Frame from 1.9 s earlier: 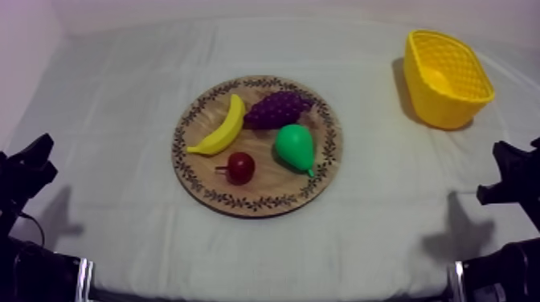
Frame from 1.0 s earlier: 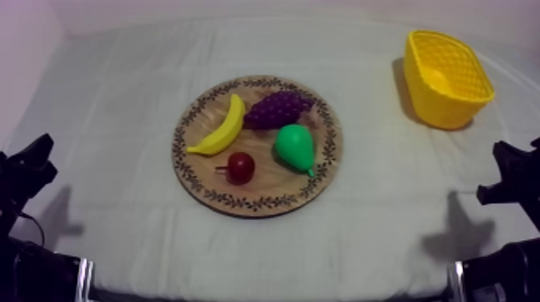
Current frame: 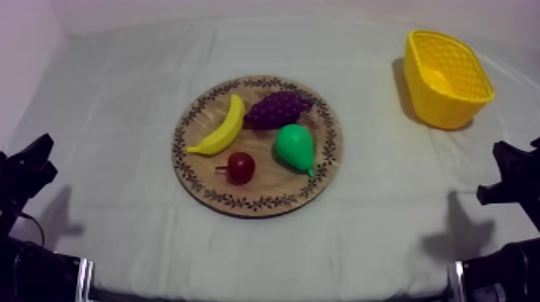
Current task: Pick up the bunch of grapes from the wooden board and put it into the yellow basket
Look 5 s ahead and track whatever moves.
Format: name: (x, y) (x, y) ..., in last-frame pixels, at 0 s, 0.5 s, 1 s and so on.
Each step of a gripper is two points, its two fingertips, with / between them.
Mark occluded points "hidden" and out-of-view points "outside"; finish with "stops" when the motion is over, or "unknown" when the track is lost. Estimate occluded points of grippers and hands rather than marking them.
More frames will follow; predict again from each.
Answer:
robot's right gripper: (502, 153)/(503, 153) (502, 153)/(503, 153) (502, 153)/(503, 153) (503, 153)/(504, 153) (502, 153)/(503, 153) (510, 124)/(511, 123) (507, 77)/(508, 77) (488, 38)/(489, 37) (442, 32)/(442, 31) (407, 16)/(408, 16) (358, 7)/(360, 4)

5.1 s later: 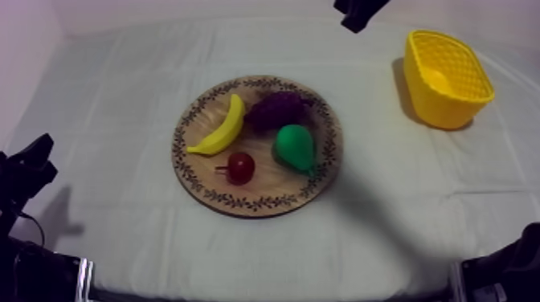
purple bunch of grapes: (278, 111) (278, 111) (278, 111) (278, 111) (278, 111) (278, 111) (275, 111) (273, 112) (278, 104) (314, 58) (349, 13)
robot's right gripper: (350, 7)/(352, 4) (319, 17)/(322, 12) (301, 33)/(306, 20) (293, 51)/(305, 15) (287, 72)/(297, 31) (284, 100)/(292, 63) (287, 115)/(293, 80) (287, 120)/(292, 91) (292, 111)/(297, 86) (310, 70)/(319, 44) (352, 27)/(367, 4)

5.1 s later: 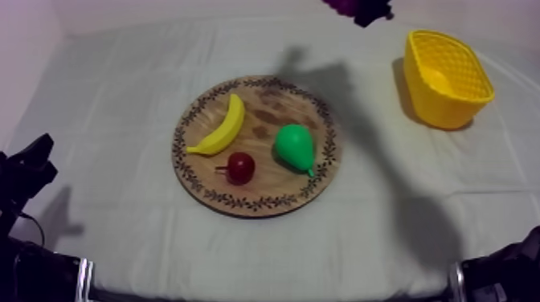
purple bunch of grapes: (356, 3) (397, 11) (439, 19) (469, 30) (454, 53) (440, 76) (444, 84) (448, 93) stops
robot's right gripper: (363, 19)/outside outside (461, 12)/(486, 7) (464, 48)/(490, 46) (445, 74)/(470, 71) (442, 72)/(475, 65) (456, 63)/(489, 59) (476, 60)/(502, 57) (487, 74)/(510, 70) (487, 102)/(508, 97) (490, 135)/(503, 131)

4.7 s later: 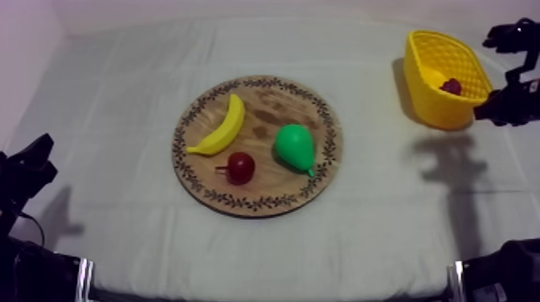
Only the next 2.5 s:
robot's right gripper: (487, 116)/(505, 112) (490, 151)/(500, 148) (491, 170)/(492, 170) (498, 159)/(499, 159) (502, 154)/(502, 154) unknown

